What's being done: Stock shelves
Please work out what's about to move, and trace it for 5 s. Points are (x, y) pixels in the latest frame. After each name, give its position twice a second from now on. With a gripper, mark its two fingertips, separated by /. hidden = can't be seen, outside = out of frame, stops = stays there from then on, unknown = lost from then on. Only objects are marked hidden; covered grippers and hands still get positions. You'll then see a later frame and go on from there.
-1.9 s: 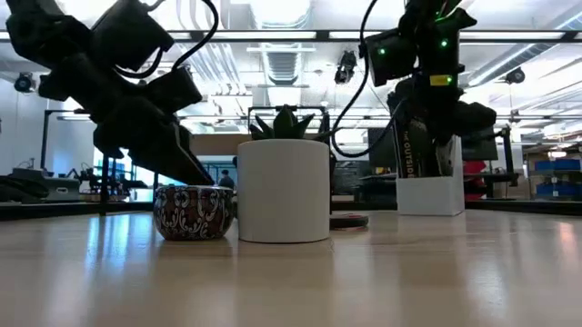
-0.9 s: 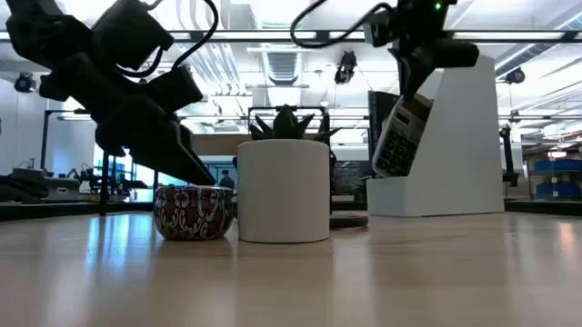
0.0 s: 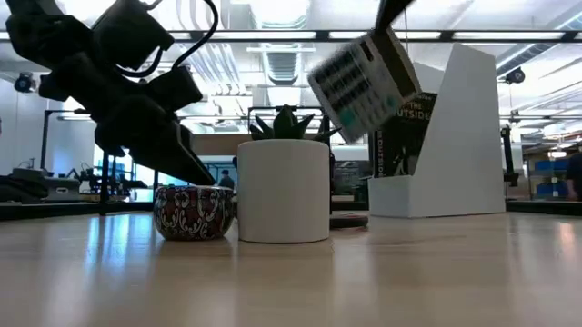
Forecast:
grey desk calculator: (364, 84) (476, 75) (556, 76) hidden (511, 187) (506, 208) (510, 231) (536, 235) (551, 237) stops
right gripper: (376, 34)/(384, 32) (459, 31)/(468, 27) (534, 46)/(544, 40) (572, 117)/(576, 102) (576, 206)/(579, 155) (572, 203)/(580, 150) (571, 163)/(580, 132) outside outside (422, 122)/(427, 120) (422, 146)/(429, 144)

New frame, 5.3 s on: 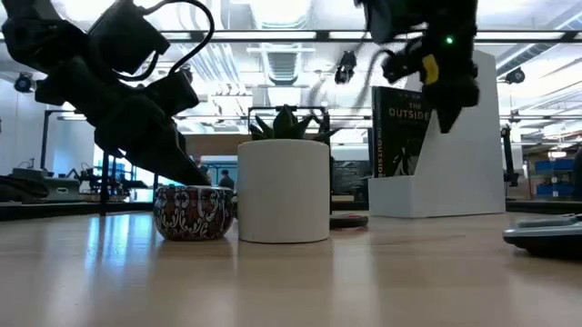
black paperback book: (410, 151) (422, 150) (436, 148) (444, 147) (443, 147) (439, 148) (433, 149) (432, 149) (436, 149) stops
white file holder: (443, 144) (449, 145) (455, 146) (457, 146) (457, 147) (453, 148) (440, 150) stops
teal notebook: hidden hidden hidden (433, 148) (432, 148) (428, 149) (419, 150) stops
brown notebook: hidden hidden hidden (428, 149) (427, 149) (423, 149) (414, 150) stops
right gripper: (442, 134)/(447, 132) (429, 149)/(437, 147) (454, 136)/(462, 135) (468, 104)/(476, 106) (458, 104)/(476, 108) (450, 122)/(478, 122) (460, 129)/(473, 127) (454, 123)/(469, 121) (447, 103)/(469, 101) (422, 83)/(446, 88) (411, 100)/(438, 101)

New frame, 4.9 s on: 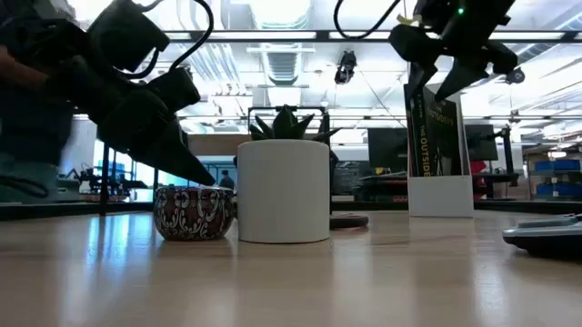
black paperback book: (436, 149) (441, 149) (438, 149) (439, 149) (441, 148) (435, 142) (417, 102) (422, 75) (458, 84) (498, 114) (517, 148)
white file holder: (438, 151) (438, 151) (438, 151) (437, 151) (436, 151) (432, 150) (424, 150) (401, 169) (382, 188) stops
teal notebook: (421, 150) (421, 150) (419, 150) (418, 150) (418, 150) (415, 150) (409, 150) (393, 175) (380, 201) stops
brown notebook: (416, 150) (416, 150) (414, 150) (413, 150) (412, 150) (409, 150) (402, 150) (390, 179) (380, 208) stops
left gripper: (210, 186)/(216, 182) (210, 186)/(216, 182) (216, 180)/(219, 174) (217, 179)/(221, 173) (218, 178)/(222, 173) (218, 178)/(223, 173) (218, 178)/(223, 173) (221, 176)/(224, 170) stops
right gripper: (408, 100)/(436, 101) (423, 103)/(448, 103) (416, 108)/(436, 106) (419, 110)/(436, 108) (423, 112)/(436, 110) (417, 102)/(426, 102) (401, 56)/(408, 55) (416, 17)/(424, 16) (445, 15)/(453, 15) (464, 46)/(472, 45) (497, 101)/(506, 100)

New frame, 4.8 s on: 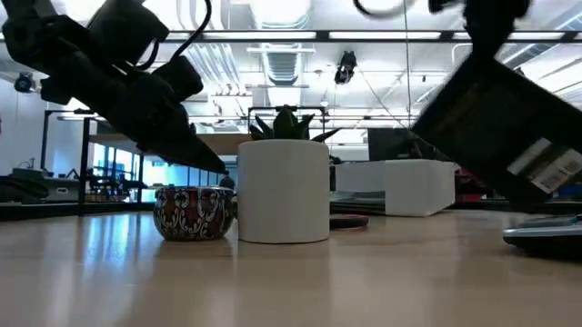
black paperback book: (509, 134) (527, 170) (527, 188) (518, 209) stops
white file holder: (382, 188) (382, 188) (382, 188) (382, 188) (381, 188) (381, 189) (380, 189) (381, 186) (388, 171) (395, 157) (393, 150)
teal notebook: (380, 202) (380, 202) (380, 202) (380, 202) (381, 202) (383, 202) (384, 202) (384, 198) (383, 182) (383, 166) (381, 157)
brown notebook: (380, 209) (380, 209) (380, 209) (380, 209) (381, 209) (383, 209) (384, 209) (383, 205) (381, 188) (378, 170) (375, 160)
right gripper: (477, 67)/(486, 66) (527, 152)/(537, 151) (527, 180)/(537, 178) (397, 135)/(424, 119) (391, 153)/(415, 137) (384, 170)/(407, 156) (381, 185)/(401, 173) (394, 186)/(404, 179) (400, 167)/(411, 165) (407, 148)/(418, 152) (407, 145)/(418, 146)

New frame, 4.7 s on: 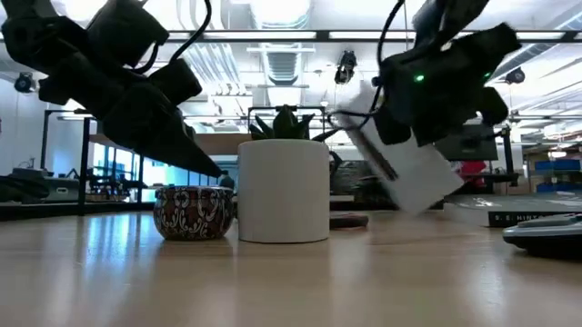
white file holder: (397, 151) (391, 150) (384, 148) (383, 148) (383, 148) (383, 148) (383, 148) (383, 148) (380, 149) (375, 150) (386, 149)
teal notebook: (383, 160) (380, 156) (376, 152) (376, 151) (377, 151) (377, 151) (378, 150) (385, 148) (389, 134) (379, 81) (391, 57)
brown notebook: (377, 163) (373, 158) (369, 153) (369, 152) (369, 152) (369, 152) (369, 152) (370, 152) (375, 151) (387, 150) (410, 150)
left gripper: (218, 178)/(223, 173) (218, 178)/(223, 172) (218, 177)/(223, 172) (212, 181)/(217, 176) (206, 186)/(211, 181) stops
right gripper: (409, 141)/(421, 146) (406, 148)/(416, 147) (402, 156)/(411, 147) (382, 125)/(391, 119) (363, 95)/(373, 92) (365, 107)/(377, 102) (372, 105)/(384, 106) (372, 103)/(378, 102) (372, 92)/(379, 90) (373, 43)/(379, 42) outside

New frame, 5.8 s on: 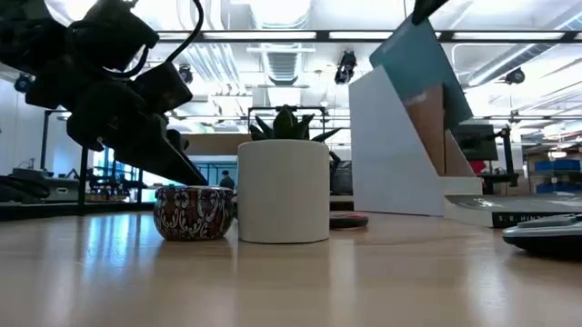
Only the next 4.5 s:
teal notebook: (421, 80) (394, 28) (386, 22) (452, 69) (502, 120) (512, 159) (521, 181) (520, 188) (516, 193) (514, 195)
right gripper: (412, 24)/(418, 24) outside outside outside (451, 54)/(459, 53) (458, 133)/(467, 131) (469, 173)/(478, 171) (457, 142)/(469, 140) (437, 83)/(453, 80) (427, 76)/(447, 80)

